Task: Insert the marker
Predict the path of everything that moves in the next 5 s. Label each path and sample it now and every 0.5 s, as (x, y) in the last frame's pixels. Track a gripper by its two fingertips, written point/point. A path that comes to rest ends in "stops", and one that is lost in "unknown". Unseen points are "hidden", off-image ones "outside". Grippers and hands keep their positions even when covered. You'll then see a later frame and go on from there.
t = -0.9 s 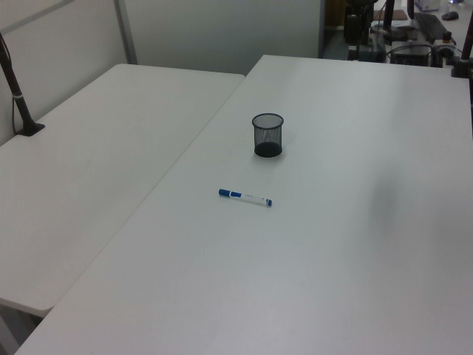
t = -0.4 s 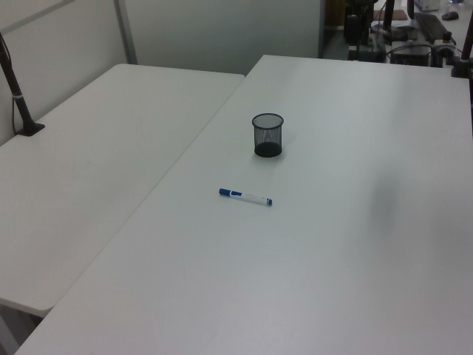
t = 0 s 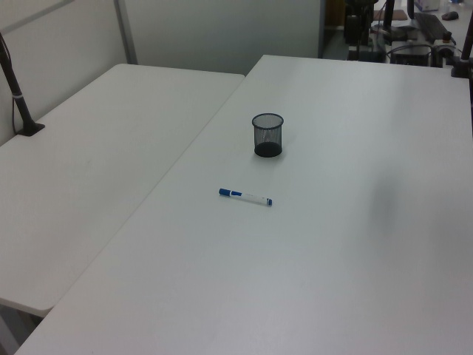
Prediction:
blue and white marker: (245, 197) (245, 197) (245, 197) (245, 197) (245, 197) (245, 197) (245, 197) (245, 197) (245, 197) (243, 191) (239, 157)
gripper: (363, 45)/(353, 60) (360, 45)/(350, 59) (359, 47)/(350, 60) (341, 61)/(332, 74) (302, 98)/(292, 112) (270, 137)/(257, 154) (249, 163)/(236, 182) (241, 179)/(232, 192) (240, 187)/(231, 200) (236, 193)/(234, 197) (227, 155)/(224, 158)

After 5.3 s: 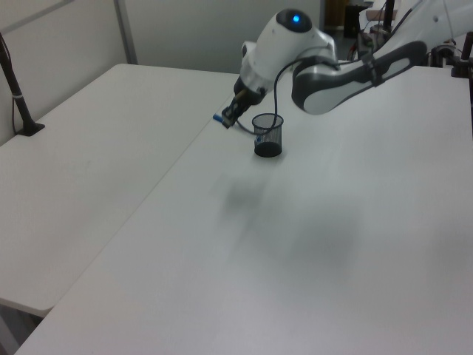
blue and white marker: (237, 128) (259, 97) (272, 92) (268, 101) (258, 99) (256, 109) (259, 117) (265, 129) stops
gripper: (229, 125)/(226, 128) (253, 89)/(249, 91) (267, 85)/(263, 87) (262, 96)/(258, 98) (252, 93)/(248, 95) (249, 102)/(246, 104) (247, 93)/(240, 98) (247, 84)/(236, 91) (252, 72)/(232, 79) (265, 70)/(241, 80) (311, 57)/(295, 72)

